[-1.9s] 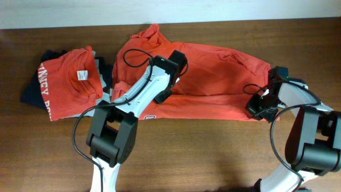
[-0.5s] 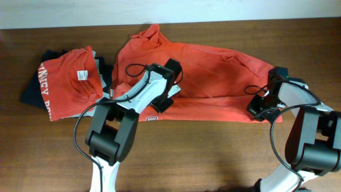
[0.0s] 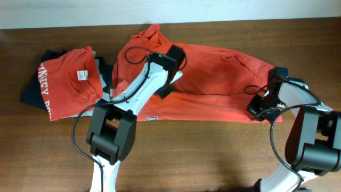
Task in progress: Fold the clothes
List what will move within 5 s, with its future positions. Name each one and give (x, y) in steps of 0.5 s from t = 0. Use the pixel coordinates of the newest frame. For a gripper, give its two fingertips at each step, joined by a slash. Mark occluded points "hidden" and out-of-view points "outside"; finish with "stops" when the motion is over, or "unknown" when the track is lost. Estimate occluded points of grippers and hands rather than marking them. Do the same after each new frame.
robot's left gripper: (155, 89)/(155, 89) (153, 75)/(165, 90) (154, 87)/(161, 95) (154, 84)/(154, 84) (148, 61)/(160, 75) (148, 74)/(158, 84) (148, 79)/(148, 79) (143, 62)/(149, 68) (129, 60)/(147, 75) (94, 71)/(114, 73) (99, 38)/(124, 41)
robot's right gripper: (253, 119)/(253, 119) (253, 119)/(253, 119) (253, 119)/(253, 119) (253, 119)/(253, 119) (253, 119)/(253, 119) (253, 119)/(253, 119) (253, 119)/(253, 119) (253, 119)/(253, 119) (255, 120)/(255, 120) (264, 79)/(268, 82) (268, 53)/(279, 59)

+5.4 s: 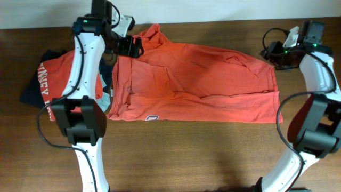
robot's left gripper: (123, 50)/(144, 53) (123, 53)/(143, 56) (123, 52)/(143, 55) (122, 53)/(143, 56) (122, 53)/(143, 56) (122, 53)/(143, 56) (122, 53)/(143, 56) (122, 53)/(143, 56) (122, 52)/(144, 55) (122, 47)/(144, 50) (125, 41)/(146, 45)
robot's right gripper: (260, 54)/(268, 61) (248, 61)/(255, 72) (243, 66)/(250, 79) (249, 61)/(255, 71) (260, 59)/(265, 66) (258, 69)/(264, 79) (257, 65)/(263, 74) (253, 68)/(254, 70) (261, 70)/(261, 70) (268, 87)/(268, 87) (260, 87)/(263, 89)

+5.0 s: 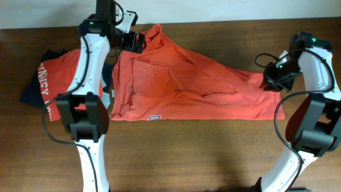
red t-shirt with white lettering: (186, 86) (186, 86) (186, 86) (186, 87) (187, 88) (191, 91) (195, 94) stops
robot's left gripper: (125, 41)/(146, 45) (135, 34)/(149, 38) (141, 33)/(145, 33) (132, 36)/(132, 36) (129, 50)/(129, 50) (118, 66)/(118, 66) (112, 93)/(112, 93) (112, 92)/(112, 92) (111, 91)/(111, 91) (107, 91)/(107, 91) (96, 91)/(106, 92)
robot's right gripper: (260, 87)/(263, 89) (258, 85)/(264, 89) (259, 85)/(265, 89) (259, 85)/(265, 89) (259, 85)/(265, 89) (261, 88)/(266, 91) (260, 88)/(269, 93) (251, 99)/(261, 106) (252, 101)/(253, 102) (271, 87)/(272, 87) (270, 85)/(278, 91)

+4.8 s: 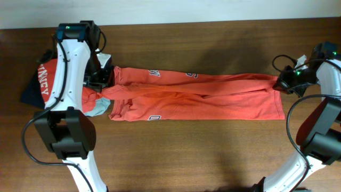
red t-shirt with white lettering: (194, 95) (194, 95) (194, 95) (194, 95) (209, 96) (209, 94) (200, 94) (200, 94) (199, 94) stops
robot's left gripper: (101, 92)/(101, 92) (97, 91)/(107, 92) (101, 85)/(111, 86) (103, 78)/(113, 78) (103, 77)/(113, 78) (98, 61)/(110, 62) (95, 57)/(108, 58) (95, 57)/(108, 58) (93, 58)/(110, 59) (111, 76)/(126, 74) (135, 94)/(151, 88)
robot's right gripper: (274, 87)/(274, 88) (272, 83)/(284, 93) (276, 88)/(290, 97) (260, 91)/(268, 95) (288, 93)/(288, 93) (263, 77)/(264, 77) (216, 90)/(228, 89) (239, 84)/(239, 84) (197, 93)/(197, 93) (203, 80)/(208, 81) (243, 75)/(250, 80)

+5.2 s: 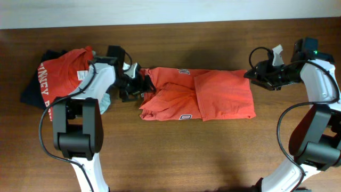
red t-shirt with white lettering: (196, 94) (196, 94) (197, 94) (199, 94) (199, 94) (199, 94) (192, 95) (167, 96) (183, 90) (191, 92) (192, 96)
robot's left gripper: (139, 99)/(156, 91) (136, 101)/(154, 91) (143, 100)/(161, 89) (157, 98)/(166, 93) (157, 98)/(166, 93) (162, 96)/(162, 96) (152, 99)/(153, 99) (131, 89)/(132, 89) (173, 75)/(174, 75) (194, 93)/(207, 107) (176, 66)/(187, 75)

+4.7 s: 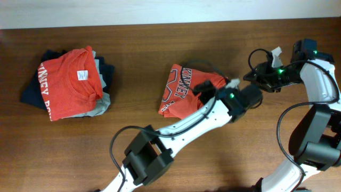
red t-shirt with white lettering: (192, 95) (192, 96) (192, 96) (191, 96) (191, 96) (196, 100) (201, 104) (196, 105) (150, 92) (105, 80) (77, 72)
robot's left gripper: (195, 84)/(210, 103) (167, 67)/(170, 69) (177, 80)/(184, 84) (168, 81)/(175, 85) (158, 80)/(176, 82) (173, 87)/(188, 85) (190, 97)/(200, 97) (192, 100)/(193, 100) (151, 63)/(153, 62) (59, 64)/(62, 62) (47, 96)/(64, 82)
robot's right gripper: (244, 78)/(251, 84) (233, 85)/(234, 86) (196, 111)/(196, 111) (214, 124)/(214, 125) (213, 103)/(213, 103) (210, 94)/(210, 94) (205, 101)/(205, 101) (216, 104)/(216, 104) (235, 88)/(235, 88) (235, 88)/(235, 88) (232, 86)/(238, 90)

